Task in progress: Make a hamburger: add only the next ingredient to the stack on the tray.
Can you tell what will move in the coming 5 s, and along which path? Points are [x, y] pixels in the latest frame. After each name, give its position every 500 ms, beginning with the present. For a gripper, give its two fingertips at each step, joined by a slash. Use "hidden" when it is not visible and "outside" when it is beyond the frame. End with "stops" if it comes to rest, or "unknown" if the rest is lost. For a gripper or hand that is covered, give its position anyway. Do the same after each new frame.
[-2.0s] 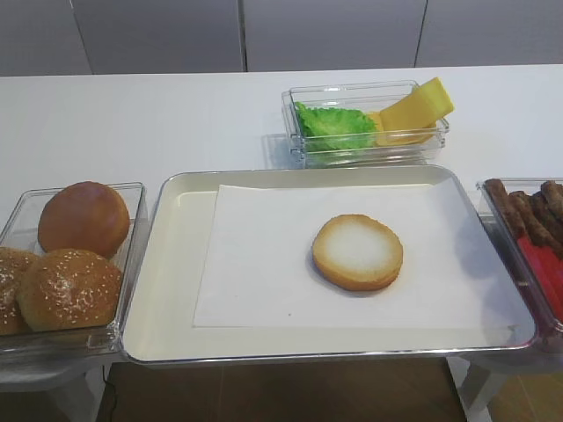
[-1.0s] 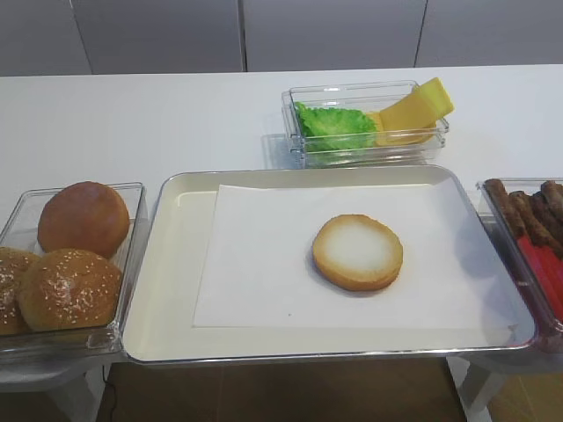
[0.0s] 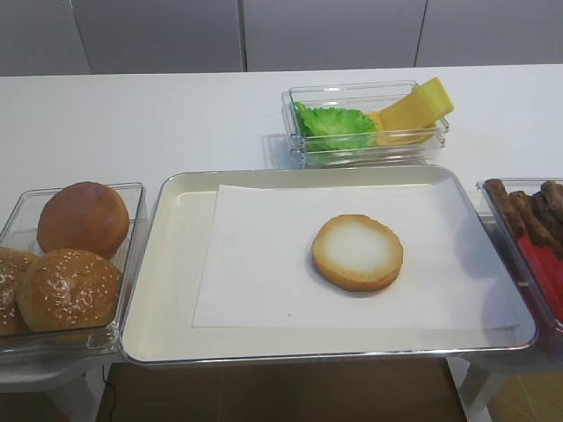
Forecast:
red tomato slice: [543, 274] [543, 274] [543, 274] [543, 274] [543, 274] [543, 274] [543, 274] [543, 274] [539, 263] [535, 215] [486, 159]
robot's right gripper: outside outside [541, 249]/outside [519, 255]/[554, 250] [521, 257]/[542, 253] [521, 257]/[542, 253] [514, 258]/[539, 253] [527, 253]/[534, 252] [533, 245]/[537, 244] [538, 169]/[543, 169] [478, 123]/[482, 123]

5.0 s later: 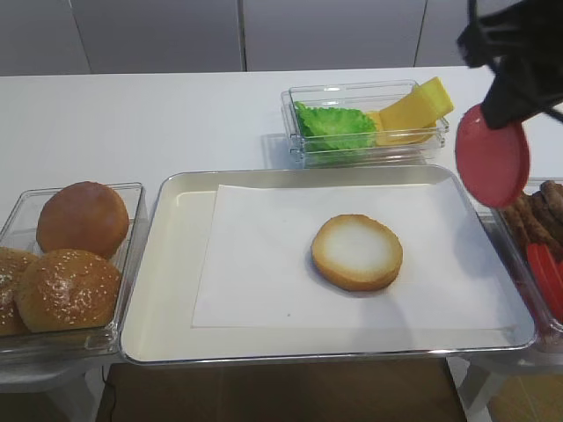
red tomato slice: [492, 156] [424, 197] [392, 215] [391, 212] [387, 215] [377, 227] [365, 241] [357, 251] stops
robot's right gripper: [489, 115]/[493, 114] [393, 179]/[396, 177] [382, 193]/[385, 191] [382, 188]/[385, 186] [377, 193]/[381, 191] [364, 205]/[381, 198] [349, 217]/[391, 199] [345, 222]/[395, 204] [465, 155]/[514, 151] outside outside

